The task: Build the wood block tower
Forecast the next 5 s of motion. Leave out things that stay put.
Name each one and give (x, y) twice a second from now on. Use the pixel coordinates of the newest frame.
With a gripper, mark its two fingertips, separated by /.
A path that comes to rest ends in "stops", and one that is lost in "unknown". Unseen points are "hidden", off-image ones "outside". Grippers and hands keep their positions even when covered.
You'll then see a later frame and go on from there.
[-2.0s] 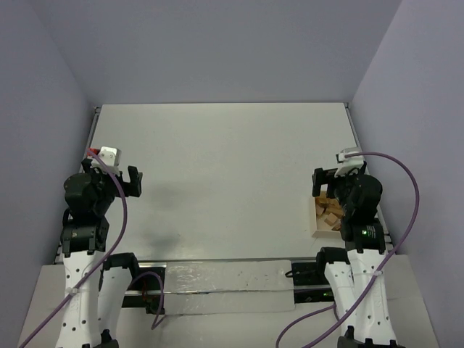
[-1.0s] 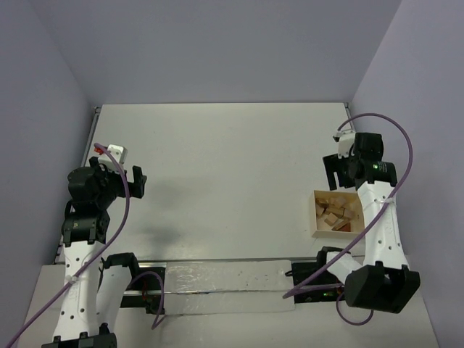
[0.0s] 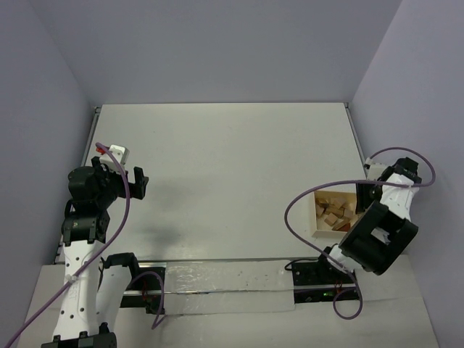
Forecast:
light wooden box: (338, 214) (338, 214) (338, 214) (336, 210) (315, 169) (275, 167) (252, 162) (247, 159) (240, 164) (235, 171) (218, 168)
red triangular block: (346, 228) (346, 228) (346, 228) (344, 224) (325, 184) (287, 179) hidden hidden hidden hidden hidden
rectangular wood block: (340, 224) (340, 224) (340, 224) (339, 220) (318, 182) (280, 180) (261, 176) hidden hidden hidden hidden
rectangular wood block: (335, 211) (335, 211) (335, 211) (334, 207) (309, 166) (272, 165) (252, 159) hidden hidden hidden hidden
rectangular wood block: (333, 204) (333, 204) (333, 204) (332, 199) (305, 159) (264, 159) (244, 154) hidden hidden hidden hidden
wood cube with window mark: (323, 202) (323, 202) (323, 202) (321, 198) (293, 163) (252, 168) (235, 163) hidden hidden hidden hidden
small wood cube: (331, 219) (331, 219) (331, 219) (330, 215) (308, 179) (268, 184) (254, 176) hidden hidden hidden hidden
small wood cube: (320, 210) (320, 210) (320, 210) (319, 207) (294, 173) (260, 175) (244, 168) hidden hidden hidden hidden
small wood cube: (349, 213) (349, 213) (349, 213) (347, 210) (324, 168) (276, 175) hidden hidden hidden hidden hidden
small wood cube: (341, 202) (341, 202) (341, 201) (340, 197) (313, 155) (274, 151) hidden hidden hidden hidden hidden
small wood cube: (352, 206) (352, 206) (352, 206) (351, 201) (324, 157) (287, 164) hidden hidden hidden hidden hidden
robot's left gripper: (122, 170)/(147, 177) (122, 170)/(148, 177) (122, 170)/(148, 177) (122, 170)/(148, 177) (120, 170)/(146, 177) (116, 171)/(143, 175) (112, 170)/(139, 173) (106, 170)/(134, 171) (104, 170)/(132, 170) stops
robot's right gripper: (356, 213)/(370, 213) (359, 217)/(370, 218) (357, 218)/(366, 220) (356, 222)/(361, 222) (336, 165)/(341, 164) (297, 153)/(301, 150) (277, 142)/(281, 138) (263, 146)/(266, 142) (246, 150)/(247, 147) (240, 155)/(240, 153) (216, 150)/(215, 148)

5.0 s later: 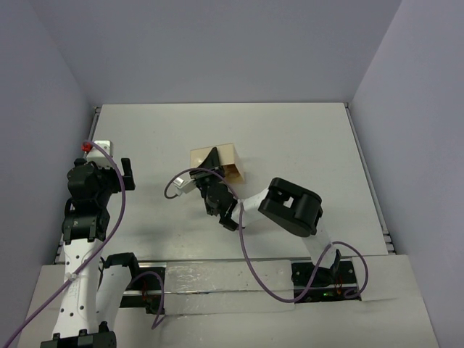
light wooden box: (217, 167) (215, 164) (221, 159) (222, 157) (227, 157) (217, 160) (214, 164) (222, 161) (217, 157) (213, 149) (208, 149)
small wood cube: hidden hidden hidden hidden hidden (215, 219) (220, 254) stops
small wood cube: hidden hidden hidden hidden hidden hidden hidden (176, 200) (161, 201) (157, 202) (157, 202)
small wood cube: hidden hidden hidden hidden hidden hidden hidden (220, 217) (227, 239) (229, 245) (229, 245)
robot's left gripper: (102, 170)/(130, 169) (102, 170)/(130, 169) (101, 170)/(129, 169) (99, 169)/(128, 168) (99, 169)/(128, 168) (100, 169)/(128, 168) (100, 168)/(129, 168) (105, 167)/(133, 167) (115, 164)/(142, 167) stops
robot's right gripper: (215, 150)/(213, 148) (216, 146)/(215, 144) (219, 141)/(217, 139) (223, 138)/(222, 136) (225, 139)/(224, 136) (217, 143)/(216, 140) (217, 144)/(216, 141) (217, 145)/(216, 143) (216, 139)/(215, 137) (215, 128)/(215, 126) (211, 133)/(210, 130)

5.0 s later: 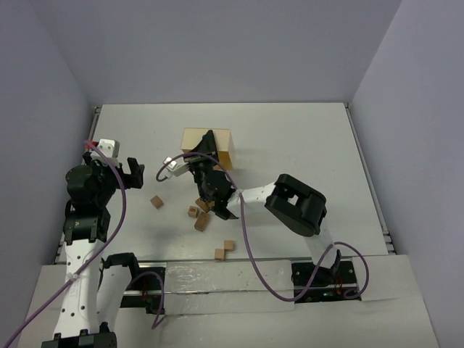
light wooden box: (208, 149) (209, 146) (205, 146) (209, 152) (219, 161) (226, 152) (243, 148) (259, 166) (260, 170) (260, 169) (262, 164)
small wood cube: hidden hidden hidden hidden hidden hidden (222, 191) (222, 191) hidden hidden (240, 201)
robot's left gripper: (116, 161)/(143, 164) (114, 159)/(142, 163) (114, 159)/(141, 162) (114, 159)/(141, 161) (114, 156)/(141, 159) (114, 156)/(141, 158) (112, 156)/(140, 158) (109, 155)/(137, 158) (107, 155)/(136, 157) stops
robot's right gripper: (210, 133)/(209, 130) (207, 129)/(207, 127) (202, 130)/(202, 128) (205, 137)/(204, 135) (209, 147)/(208, 146) (216, 144)/(214, 142) (227, 137)/(226, 135) (251, 148)/(249, 145) (251, 150)/(249, 146) (258, 150)/(255, 147) (255, 147)/(252, 143)

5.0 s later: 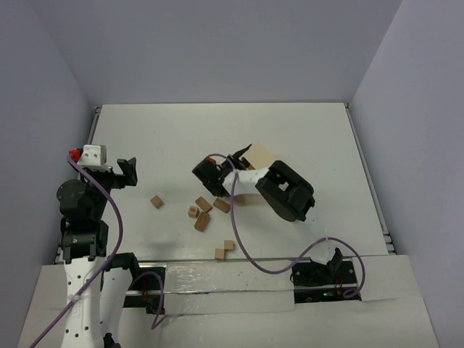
light wooden box: (262, 165) (270, 157) (269, 138) (301, 150) (331, 184) (355, 203) (361, 203) stops
small wood cube: (239, 200) (255, 207) stops
robot's left gripper: (104, 155)/(134, 157) (105, 155)/(134, 157) (104, 155)/(134, 157) (109, 155)/(137, 157) (115, 156)/(143, 161) (120, 159)/(146, 163) (120, 160)/(146, 163) (119, 160)/(145, 164) (123, 159)/(148, 165) (143, 167)/(161, 184) (151, 172)/(166, 188)
robot's right gripper: (255, 148)/(252, 145) (261, 141)/(257, 139) (259, 116)/(256, 112) (320, 117)/(322, 112) (339, 176)/(341, 171) (354, 179)/(354, 175) (361, 181)/(361, 177) (357, 188)/(358, 174) (349, 150)/(351, 122) (279, 167)/(287, 140) (261, 205)/(263, 183)

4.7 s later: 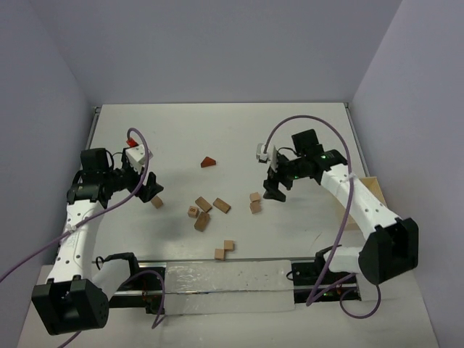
rectangular wood block: (222, 205) (222, 205) (222, 205) (222, 205) (222, 205) (222, 205) (217, 205) (209, 204) stops
robot's right gripper: (264, 196)/(268, 173) (264, 204)/(261, 182) (262, 211)/(254, 189) (259, 217)/(253, 196) (256, 215)/(253, 195) (254, 214)/(253, 198) (233, 210)/(232, 195) (217, 209)/(217, 194) (222, 208)/(221, 193) (229, 204)/(227, 189) (229, 205)/(227, 189)

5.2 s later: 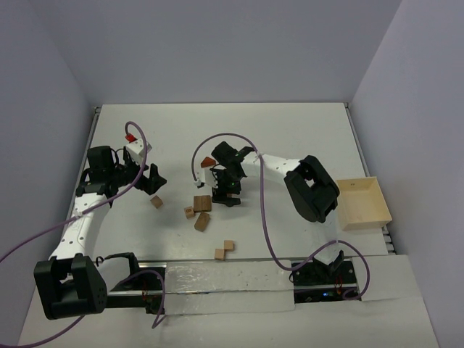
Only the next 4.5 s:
robot's right gripper: (229, 206)/(227, 187) (229, 206)/(226, 185) (230, 196)/(228, 173) (243, 185)/(253, 175) (243, 186)/(250, 183) (237, 191)/(245, 187) (234, 191)/(244, 187) stops

